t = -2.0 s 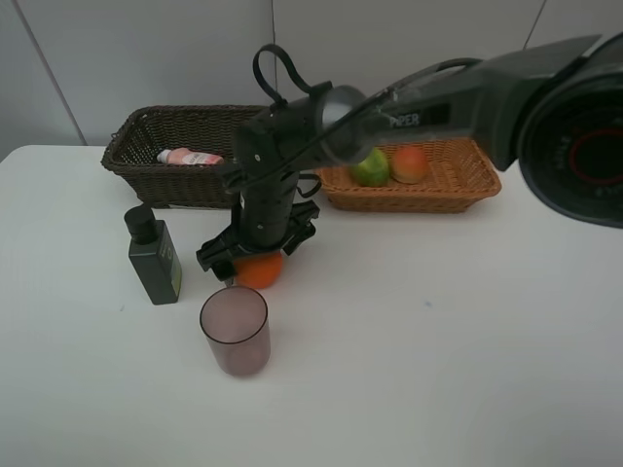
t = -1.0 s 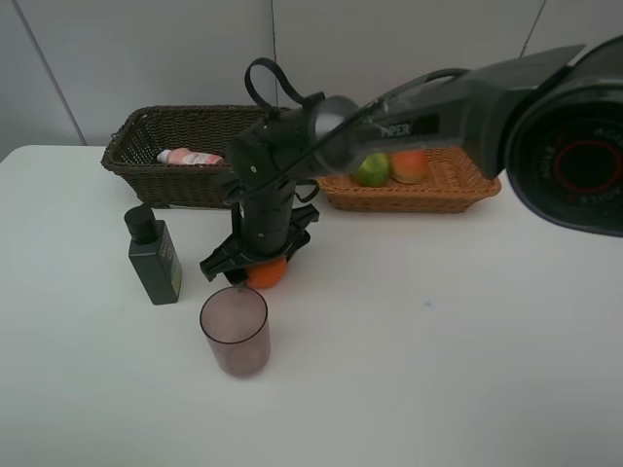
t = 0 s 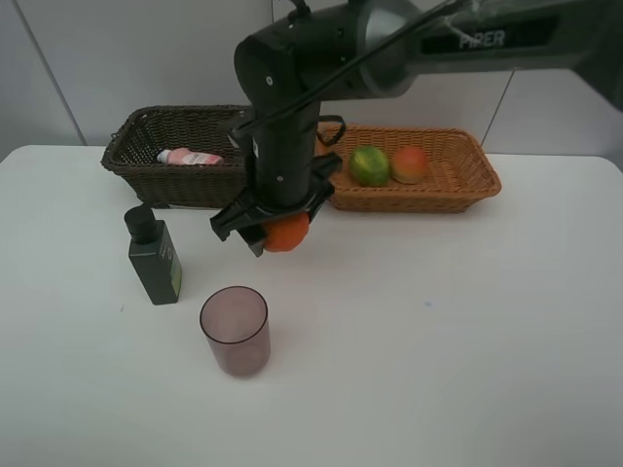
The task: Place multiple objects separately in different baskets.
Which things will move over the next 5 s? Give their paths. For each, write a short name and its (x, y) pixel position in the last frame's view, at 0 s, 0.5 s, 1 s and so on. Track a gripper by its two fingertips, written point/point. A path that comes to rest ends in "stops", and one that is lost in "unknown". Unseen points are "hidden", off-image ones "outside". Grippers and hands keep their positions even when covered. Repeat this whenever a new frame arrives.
orange: (285, 230) (356, 172) (422, 144) (451, 143) (446, 170) (442, 175) (436, 174) stops
right gripper: (259, 255)/(310, 222) (328, 193)/(381, 166) (393, 157)/(446, 143) (424, 154)/(474, 148) (421, 178)/(469, 172) (409, 177)/(464, 170) (372, 178)/(431, 161) (388, 189)/(454, 170) (438, 202)/(510, 190) outside outside

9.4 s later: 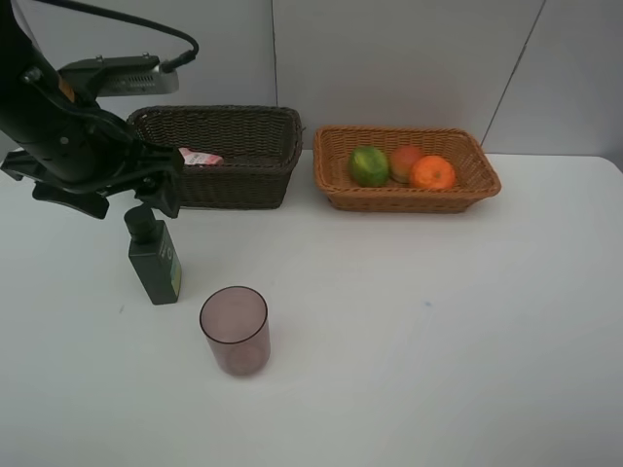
dark green bottle: (154, 257) (154, 257) (154, 257) (154, 257) (154, 257) (155, 257) (157, 257) (158, 214) (175, 160) (210, 154) (245, 148)
left gripper: (102, 218)/(174, 217) (107, 227)/(179, 228) (112, 237)/(184, 240) (121, 246)/(191, 247) (120, 258)/(190, 258) (128, 263)/(181, 263) (137, 263)/(173, 263) (136, 217)/(175, 217) (154, 161)/(193, 161) (193, 157)/(224, 157) (232, 153)/(256, 152)

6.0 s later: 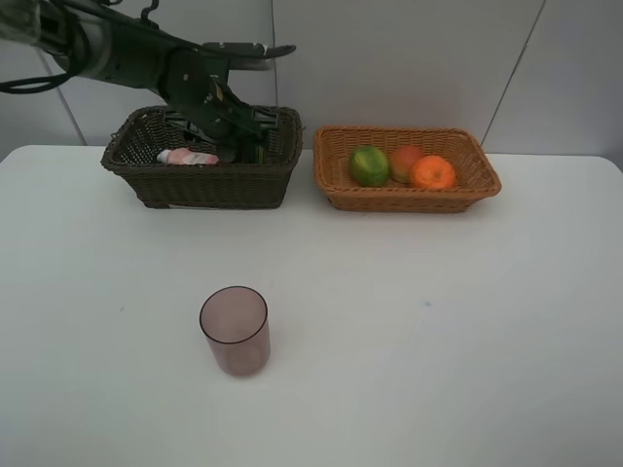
translucent mauve cup: (236, 331) (236, 331) (236, 331) (236, 331) (236, 331) (236, 331) (236, 331) (235, 327) (229, 321) (227, 318) (231, 306)
left gripper: (216, 152)/(266, 151) (204, 109)/(262, 110) (255, 176)/(280, 199) (237, 243)/(257, 268) (221, 283)/(235, 311) (215, 299)/(229, 326) (223, 311)/(241, 331) (227, 313)/(248, 329) (228, 318)/(249, 332) (229, 320)/(249, 334) (233, 308)/(258, 317)

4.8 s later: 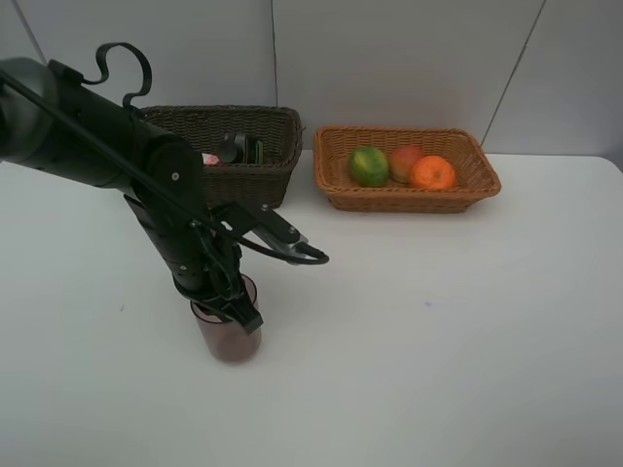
translucent mauve cup: (227, 318) (232, 239) (211, 131) (192, 104) (209, 129) (218, 144) stops
left gripper: (229, 320)/(249, 334) (231, 234)/(259, 237) (204, 118)/(234, 116) (184, 100)/(210, 97) (201, 126)/(225, 123) (205, 136)/(231, 135) (138, 122)/(187, 123) outside outside outside outside

